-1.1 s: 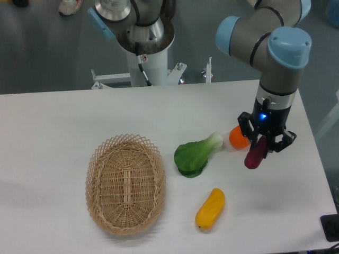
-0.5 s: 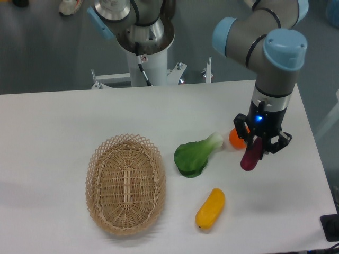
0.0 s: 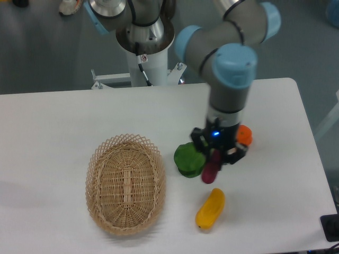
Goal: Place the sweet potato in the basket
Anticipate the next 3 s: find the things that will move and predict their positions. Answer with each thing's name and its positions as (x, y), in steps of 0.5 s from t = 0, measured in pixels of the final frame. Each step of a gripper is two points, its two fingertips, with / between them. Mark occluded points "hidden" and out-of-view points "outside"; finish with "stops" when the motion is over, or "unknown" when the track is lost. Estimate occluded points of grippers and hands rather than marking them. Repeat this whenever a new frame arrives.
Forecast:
purple sweet potato: (213, 166) (155, 179) (137, 185) (134, 187) (131, 186) (127, 185) (127, 185)
gripper: (217, 176)/(210, 173) (161, 189)/(154, 186) (139, 196)/(133, 192) (139, 198)/(132, 194) (148, 203)/(123, 189) (181, 206)/(151, 194) (220, 186)/(189, 172)

